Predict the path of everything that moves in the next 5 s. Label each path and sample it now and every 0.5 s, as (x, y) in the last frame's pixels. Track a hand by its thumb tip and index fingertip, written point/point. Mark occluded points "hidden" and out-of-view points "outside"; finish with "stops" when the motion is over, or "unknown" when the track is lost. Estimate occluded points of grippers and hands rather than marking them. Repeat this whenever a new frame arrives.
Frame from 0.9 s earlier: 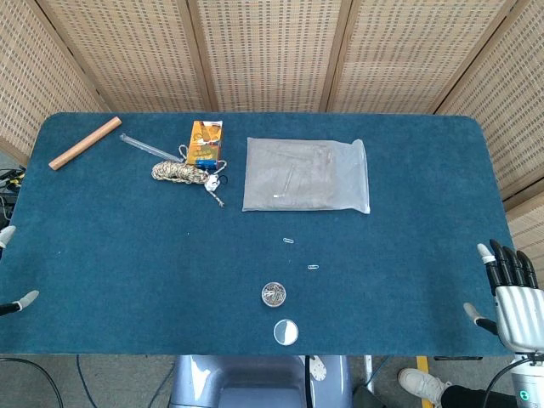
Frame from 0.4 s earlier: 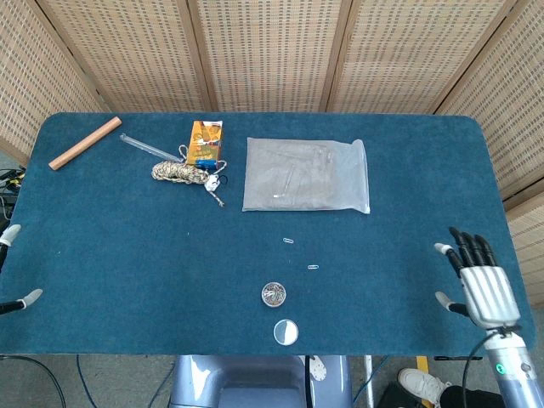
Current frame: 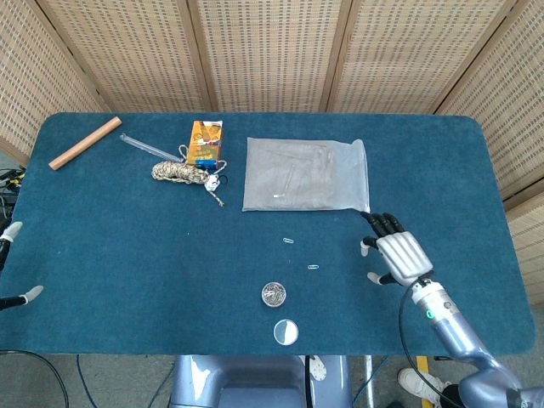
right robot hand: (369, 275)/(364, 254) (334, 270)/(330, 256) (311, 269)/(307, 257) (307, 271)/(303, 260) (309, 271)/(306, 264) (311, 271)/(310, 267) (304, 274)/(303, 271) (279, 290)/(278, 286) (266, 298)/(266, 293) (266, 298)/(266, 294) (267, 298)/(259, 287)

